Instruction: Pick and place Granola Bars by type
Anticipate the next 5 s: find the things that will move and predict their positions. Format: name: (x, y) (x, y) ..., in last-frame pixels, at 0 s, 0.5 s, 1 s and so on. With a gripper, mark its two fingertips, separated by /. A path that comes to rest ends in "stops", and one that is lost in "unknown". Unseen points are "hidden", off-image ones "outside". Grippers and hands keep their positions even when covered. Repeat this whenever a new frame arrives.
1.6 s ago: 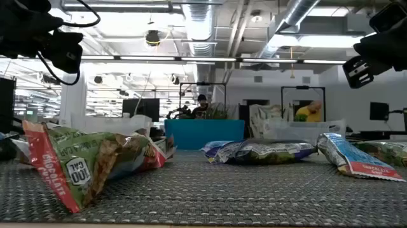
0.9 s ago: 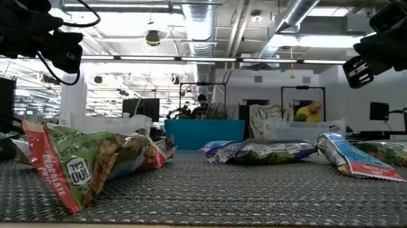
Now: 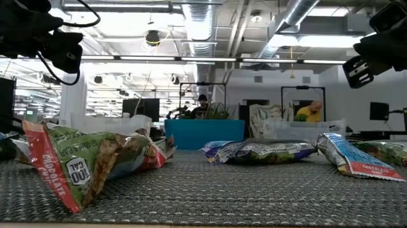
red and brown granola bar: hidden hidden hidden hidden hidden hidden hidden hidden hidden (121, 81) (117, 96)
robot's left gripper: (80, 38)/(61, 25) (68, 37)/(52, 13) (80, 37)/(71, 14) (72, 92)/(68, 80) (80, 118)/(63, 120) (62, 130)/(42, 133) (80, 140)/(60, 144) (56, 145)/(54, 145) (83, 122)/(83, 122) (118, 68)/(118, 68) (112, 95)/(112, 95)
robot's right gripper: (363, 46)/(358, 49) (363, 46)/(358, 49) (362, 46)/(358, 49) (362, 46)/(357, 49) (362, 43)/(357, 48) (360, 30)/(357, 35) (360, 31)/(356, 36) (360, 31)/(356, 36) (351, 36)/(348, 41) (335, 48)/(333, 52) (307, 42)/(307, 44)

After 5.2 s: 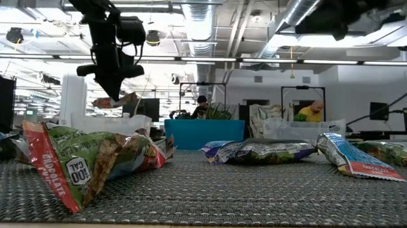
red-edged granola bar: hidden hidden hidden hidden hidden (250, 127) (219, 57) (216, 35) (213, 13) (210, 3) (183, 45)
blue and red chocolate chip granola bar: (355, 158) (355, 158) (355, 158) (355, 158) (353, 158) (347, 158) stops
green and red chocolate chip granola bar: (91, 161) (91, 161) (91, 161) (91, 161) (89, 161) (83, 161) stops
robot's left gripper: (115, 101)/(115, 101) (114, 101)/(121, 101) (154, 61)/(160, 55) (164, 7)/outside (164, 6)/outside (163, 6)/outside (160, 15)/(165, 3) (188, 17)/(194, 5) (199, 6)/outside outside (184, 41)/(184, 40)
robot's right gripper: (294, 30)/(294, 31) (285, 15)/(285, 18) (289, 62)/(288, 65) (294, 126)/(291, 124) (285, 154)/(283, 151) (270, 145)/(270, 144) (225, 60)/(226, 62) (206, 14)/(206, 18) (204, 6)/(204, 9) (203, 1)/(203, 7) (219, 35)/(222, 44)

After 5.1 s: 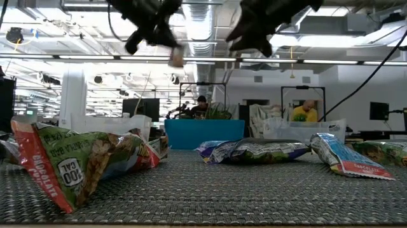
red-edged granola bar: (177, 56) (122, 91) hidden hidden hidden hidden hidden hidden hidden hidden hidden
blue and red chocolate chip granola bar: (347, 158) (347, 158) (347, 158) (347, 158) (347, 158) (347, 158) (323, 154) (300, 152) (317, 152) (335, 153) (348, 153)
robot's left gripper: (176, 52)/(176, 51) (128, 83)/(128, 83) (121, 87)/(126, 88) (151, 71)/(157, 67) (146, 3)/outside (125, 7)/outside (118, 4)/outside stops
robot's right gripper: (227, 44)/(230, 51) (245, 55)/(248, 61) (245, 56)/(248, 61) (262, 57)/(266, 64) (303, 65)/(312, 73) (329, 137)/(347, 142) (307, 144)/(324, 148) (284, 136)/(300, 143) (278, 135)/(295, 141) (325, 145)/(346, 148) (339, 147)/(363, 150)

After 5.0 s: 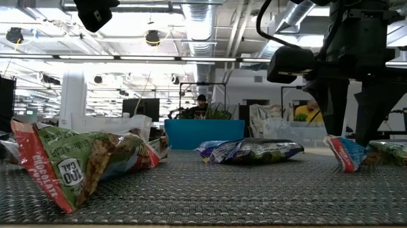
blue and red chocolate chip granola bar: (348, 153) (355, 151) (332, 132) (294, 100) (255, 68) (227, 46) (216, 39) (207, 45) (203, 72) (163, 81) (123, 81)
robot's left gripper: (119, 3)/outside (119, 3)/outside (122, 14)/outside (164, 35)/(163, 20) (206, 56)/(208, 38) (214, 58)/(216, 38) (215, 51)/(216, 29) (216, 45)/(216, 42) (213, 66)/(213, 64) (169, 81)/(170, 80) (119, 74)/(121, 73)
robot's right gripper: (339, 147)/(363, 150) (356, 149)/(358, 149) (332, 133)/(332, 134) (282, 95)/(282, 95) (246, 67)/(246, 67) (224, 41)/(224, 41) (210, 37)/(210, 37) (211, 38)/(211, 38) (229, 44)/(236, 50) (254, 37)/(265, 44) (235, 28)/(242, 33)

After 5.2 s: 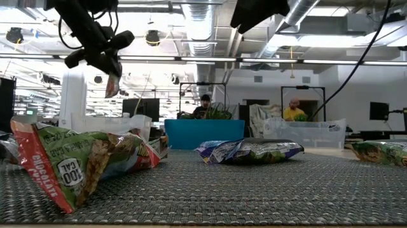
blue and red chocolate chip granola bar: (114, 81) hidden hidden hidden hidden hidden hidden hidden hidden (118, 133) (118, 133)
green and red chocolate chip granola bar: (83, 161) (83, 161) (83, 161) (83, 161) (83, 161) (83, 161) (73, 161) (58, 162) (43, 162) (39, 143) (59, 103)
robot's left gripper: (116, 78)/(120, 77) (113, 81)/(122, 78) (136, 48)/(139, 37) (104, 14)/(101, 0) (93, 5)/outside (92, 6)/outside (91, 6)/outside (90, 8)/outside (91, 8)/outside (91, 8)/outside (80, 41)/(79, 29)
robot's right gripper: (233, 29)/(239, 34) (233, 30)/(240, 34) (231, 18)/(238, 29) (196, 37)/(213, 51) (136, 90)/(161, 102) (129, 100)/(158, 113) (106, 138)/(149, 153) (93, 131)/(116, 141) (94, 152)/(106, 157) (92, 145)/(92, 145) (104, 91)/(104, 91)

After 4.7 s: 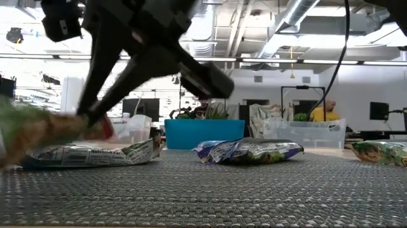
green and red chocolate chip granola bar: (39, 130) (72, 85) (105, 41) (125, 9) (124, 3) (123, 5) (125, 30) (122, 68) (118, 89) (118, 105) (118, 121)
robot's left gripper: (85, 19)/(82, 7) (88, 47)/(86, 33) (101, 25)/(98, 2) (124, 9)/outside (130, 12)/outside (131, 1)/outside (131, 34)/(132, 32) (126, 76)/(128, 75) (117, 85)/(122, 84) (118, 85)/(125, 83) (152, 59)/(156, 53)
robot's right gripper: (86, 120)/(86, 120) (110, 83)/(110, 83) (134, 46)/(134, 46) (135, 3)/(135, 3) outside outside outside outside outside outside outside

